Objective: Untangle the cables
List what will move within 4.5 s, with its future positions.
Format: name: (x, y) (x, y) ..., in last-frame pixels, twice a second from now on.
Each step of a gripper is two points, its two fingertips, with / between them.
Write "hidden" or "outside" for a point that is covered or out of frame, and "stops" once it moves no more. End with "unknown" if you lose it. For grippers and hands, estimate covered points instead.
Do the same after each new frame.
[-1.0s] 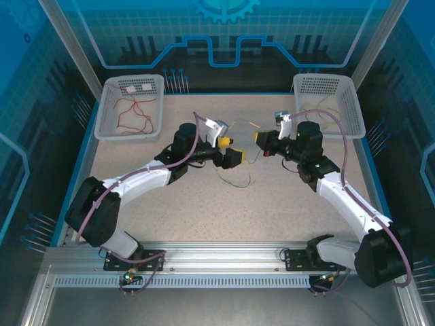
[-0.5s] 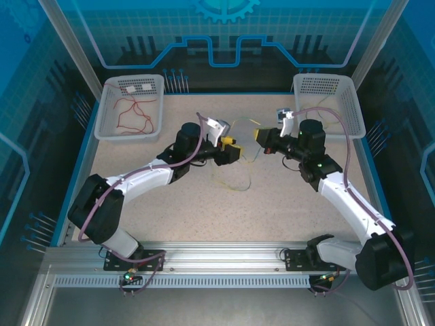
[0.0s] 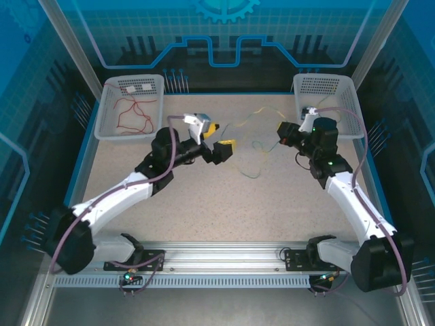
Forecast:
yellow-green cable: (254, 141) (284, 122) (324, 101) (330, 106) (327, 115) stops
robot's left gripper: (219, 127)/(235, 141) (208, 132)/(225, 147) (206, 137)/(224, 151) (207, 138)/(224, 152) (208, 140)/(225, 153) (209, 140)/(226, 153) (190, 141)/(212, 149) (156, 148)/(182, 151) (136, 152)/(160, 150) (141, 156)/(165, 156)
robot's right gripper: (279, 124)/(280, 125) (318, 108)/(318, 109) (360, 100)/(360, 100) (364, 102)/(364, 102) (354, 113)/(355, 115) (348, 111)/(358, 126) (332, 118)/(351, 135) (278, 150)/(303, 147) (286, 153)/(311, 153) (288, 155)/(313, 154)

